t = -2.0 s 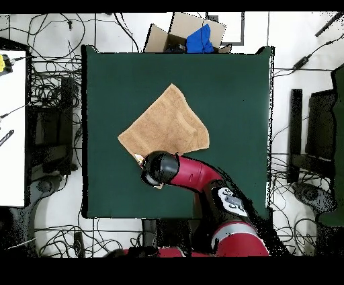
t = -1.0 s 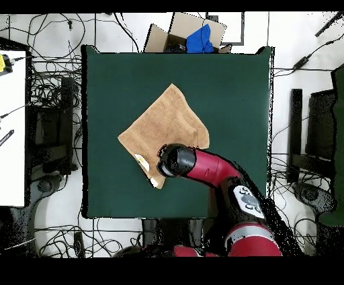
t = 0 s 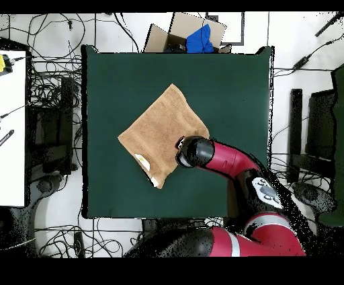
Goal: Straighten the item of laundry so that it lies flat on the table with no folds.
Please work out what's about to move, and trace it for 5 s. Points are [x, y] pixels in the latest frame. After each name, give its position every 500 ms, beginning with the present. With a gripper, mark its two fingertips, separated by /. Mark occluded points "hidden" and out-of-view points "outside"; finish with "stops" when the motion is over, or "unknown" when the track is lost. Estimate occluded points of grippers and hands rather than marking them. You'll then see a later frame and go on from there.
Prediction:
gripper: [184, 145]/[192, 151] [190, 143]/[198, 149] [195, 142]/[203, 147] [205, 139]/[213, 145] [208, 138]/[217, 145] [208, 135]/[217, 142] [206, 137]/[215, 144] [206, 132]/[214, 139] [206, 129]/[214, 135] [202, 129]/[211, 135] [200, 127]/[208, 133]

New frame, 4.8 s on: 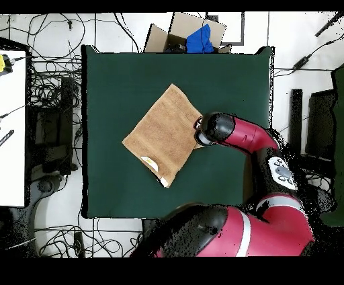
tan towel: [168, 134] [168, 134] [168, 134] [168, 134] [170, 134] [174, 131] [180, 126] [186, 121] [189, 118] stops
gripper: [201, 127]/[209, 133] [200, 127]/[208, 132] [205, 129]/[205, 129] [206, 129]/[206, 129] [209, 127]/[209, 127] [213, 120]/[213, 120] [218, 112]/[218, 112] [223, 103]/[223, 103] [225, 99]/[225, 99] [224, 100]/[224, 100] [225, 102]/[225, 102]

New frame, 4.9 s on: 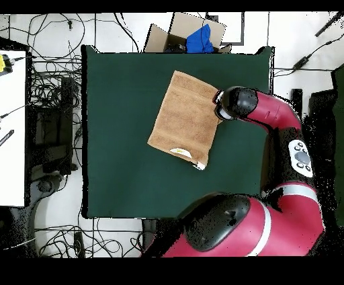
gripper: [224, 102]/[224, 102] [230, 99]/[230, 99] [232, 94]/[232, 94] [219, 95]/[219, 95] [201, 100]/[201, 100] [196, 101]/[196, 101] [194, 103]/[194, 103] [185, 107]/[185, 107] [172, 111]/[172, 111] [169, 116]/[169, 116] [170, 120]/[170, 120]

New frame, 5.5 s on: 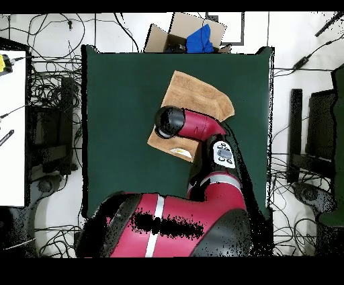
tan towel: [189, 118] [189, 118] [189, 118] [189, 118] [189, 118] [188, 118] [184, 120] [170, 130] [164, 133] stops
gripper: [172, 122]/[172, 122] [172, 122]/[172, 122] [172, 122]/[172, 122] [172, 122]/[172, 122] [172, 122]/[172, 122] [170, 122]/[170, 122] [166, 124]/[166, 124] [148, 134]/[148, 134] [126, 149]/[126, 149] [129, 159]/[129, 159] [149, 157]/[149, 157]

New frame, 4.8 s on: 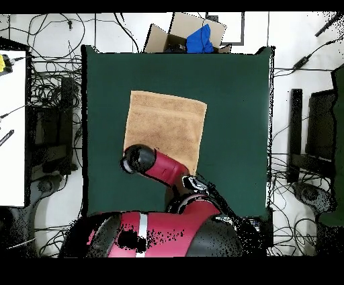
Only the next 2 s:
gripper: [136, 158]/[136, 158] [165, 152]/[165, 152] [174, 145]/[174, 145] [184, 131]/[184, 131] [217, 112]/[217, 112]

